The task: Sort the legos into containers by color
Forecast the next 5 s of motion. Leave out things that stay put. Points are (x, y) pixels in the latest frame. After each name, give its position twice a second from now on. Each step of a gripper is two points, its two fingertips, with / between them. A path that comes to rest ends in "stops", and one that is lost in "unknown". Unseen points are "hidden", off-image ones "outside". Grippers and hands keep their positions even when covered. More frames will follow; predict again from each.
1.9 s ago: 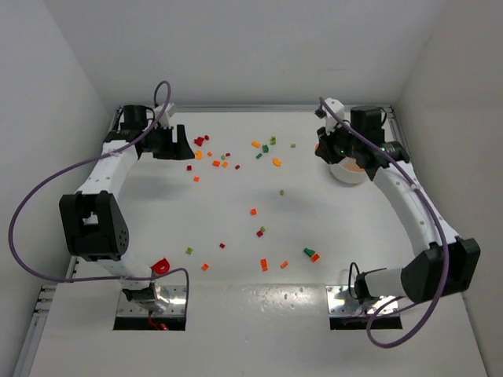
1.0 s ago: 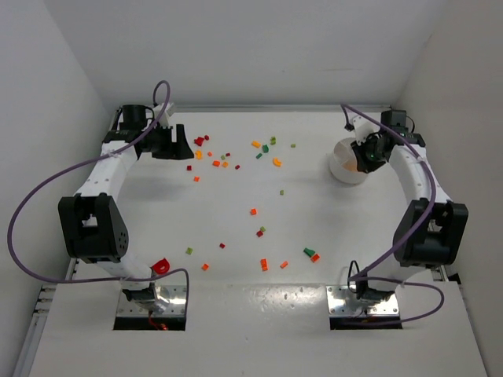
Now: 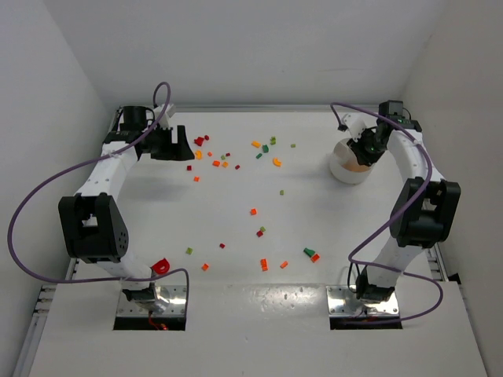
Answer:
curved light orange lego: (277, 162) (277, 162) (277, 162) (277, 162) hidden (285, 164) (313, 167) (346, 166) (349, 167) (351, 168) hidden
robot's right gripper: (360, 163)/(363, 159) (358, 163)/(362, 158) (299, 164)/(305, 156) (281, 163)/(290, 155) (273, 168)/(282, 160) (277, 163)/(278, 161) (320, 150)/(322, 148) (358, 169)/(359, 167) (360, 169)/(361, 167) (358, 167)/(362, 162) (348, 143)/(364, 128)

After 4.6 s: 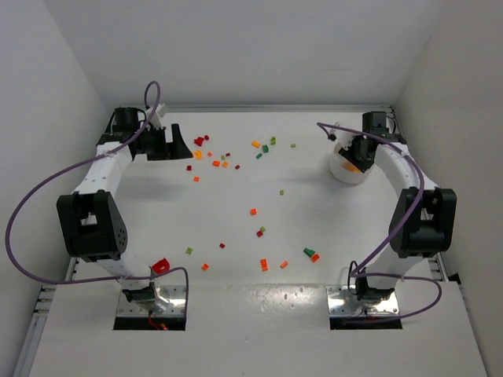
light orange rectangular lego: (255, 144) (255, 144) (255, 144) (255, 144) (255, 144) hidden hidden (269, 160) (309, 130) (352, 163) (355, 168)
dark green lego brick: (265, 148) (265, 148) (265, 148) (265, 148) (265, 149) (266, 150) (266, 150) hidden (277, 157) stops
robot's left gripper: (173, 156)/(193, 155) (172, 155)/(192, 154) (167, 156)/(188, 154) (171, 159)/(189, 159) (174, 168)/(190, 167) (175, 164)/(191, 163) (174, 166)/(191, 164) (172, 166)/(189, 164) (187, 163)/(207, 169) (212, 156)/(232, 167) (210, 157)/(230, 168)
robot's right gripper: (358, 166)/(363, 160) (340, 134)/(358, 117) (274, 131)/(288, 119) (251, 151)/(260, 141) (254, 152)/(264, 142) (253, 150)/(263, 140) (255, 148)/(260, 143) (266, 155)/(267, 154) (308, 131)/(310, 130) (352, 158)/(355, 157) (356, 167)/(358, 166)

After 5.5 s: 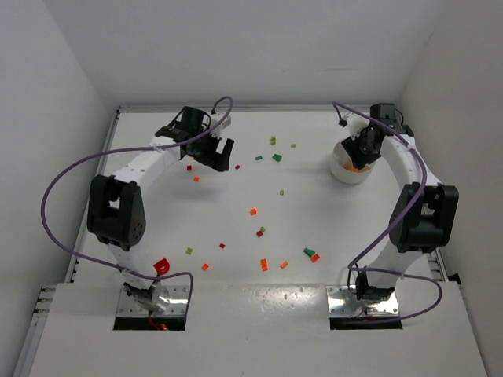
small light orange square lego: hidden hidden (225, 164) (225, 164) (225, 164) (225, 164) (227, 167) (231, 171) (235, 175) (220, 162) (219, 161)
robot's left gripper: (208, 158)/(229, 168) (219, 160)/(232, 166) (223, 161)/(233, 165) (222, 162)/(233, 166) (224, 161)/(232, 164) (225, 163)/(231, 166) (226, 163)/(230, 165) (239, 174)/(241, 174) (241, 178)/(242, 177) (220, 161)/(222, 158) (220, 161)/(221, 157)
robot's right gripper: (355, 166)/(367, 158) (349, 150)/(369, 139) (329, 163)/(343, 157) (327, 162)/(339, 157) (321, 165)/(333, 159) (317, 167)/(333, 159) (317, 166)/(332, 159) (296, 182)/(306, 173) (274, 169)/(282, 162) (240, 165)/(249, 162) (221, 167)/(230, 170)

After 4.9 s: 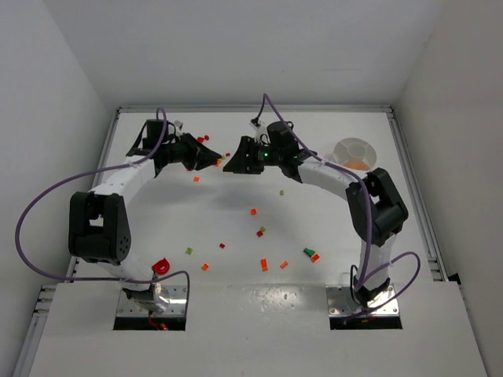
small light orange square lego: (219, 161) hidden hidden hidden hidden hidden hidden hidden hidden (359, 169) (359, 169)
robot's left gripper: (219, 160)/(221, 156) (220, 162)/(221, 158) (219, 165)/(221, 161) (219, 165)/(220, 161) (220, 165)/(220, 161) (217, 182)/(222, 159) (208, 162)/(219, 145) (204, 138)/(224, 131) (198, 141)/(220, 135) (192, 143)/(214, 137) (185, 154)/(197, 152)
robot's right gripper: (224, 169)/(233, 170) (212, 164)/(220, 167) (214, 167)/(219, 168) (216, 166)/(221, 167) (218, 164)/(221, 164) (225, 162)/(227, 162) (304, 158)/(306, 157) (355, 173)/(357, 172) (357, 164)/(359, 164) (355, 162)/(362, 161) (346, 158)/(352, 156)

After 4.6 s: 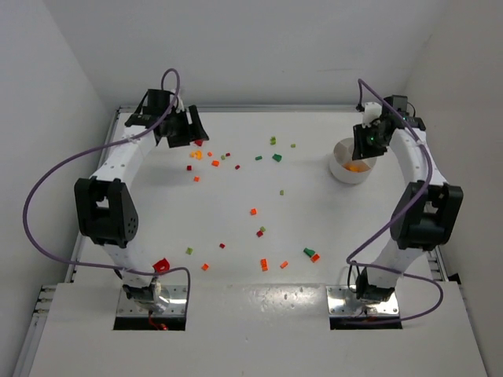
small light orange lego: (192, 155) hidden hidden (192, 155) hidden hidden hidden hidden hidden (233, 170) hidden
robot's left gripper: (190, 143)/(208, 138) (185, 155)/(195, 154) (185, 154)/(194, 153) (186, 156)/(194, 155) (194, 157)/(196, 157) (225, 162)/(226, 161) (234, 169)/(234, 169) (234, 169)/(235, 168) (235, 169)/(236, 168) (230, 173)/(234, 165) (216, 137)/(230, 134)
robot's right gripper: (353, 158)/(360, 157) (345, 161)/(351, 159) (345, 161)/(350, 159) (344, 161)/(350, 160) (339, 161)/(344, 160) (290, 179)/(299, 171) (245, 180)/(252, 168) (232, 175)/(239, 164) (231, 171)/(233, 167) (243, 173)/(244, 170) (308, 194)/(310, 193)

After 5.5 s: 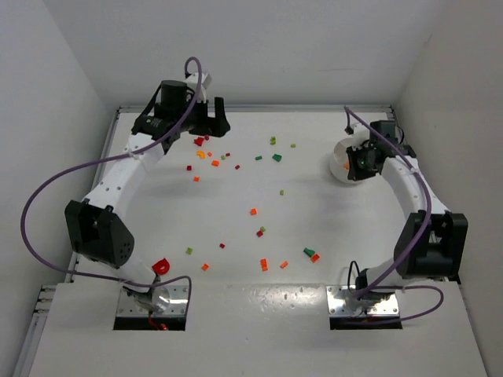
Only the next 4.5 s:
robot's left gripper: (205, 123)/(230, 127) (195, 133)/(220, 134) (189, 139)/(214, 138) (192, 144)/(208, 143) (188, 152)/(205, 152) (190, 154)/(206, 152) (193, 156)/(204, 155) (196, 156)/(202, 155) (203, 160)/(207, 160) (196, 154)/(208, 152)
robot's right gripper: (350, 177)/(353, 176) (357, 165)/(359, 164) (352, 165)/(360, 164) (348, 148)/(364, 143) (350, 146)/(361, 144) (347, 151)/(359, 148) (346, 151)/(357, 148) (336, 157)/(344, 154) (312, 186)/(318, 186) (306, 185)/(311, 185)

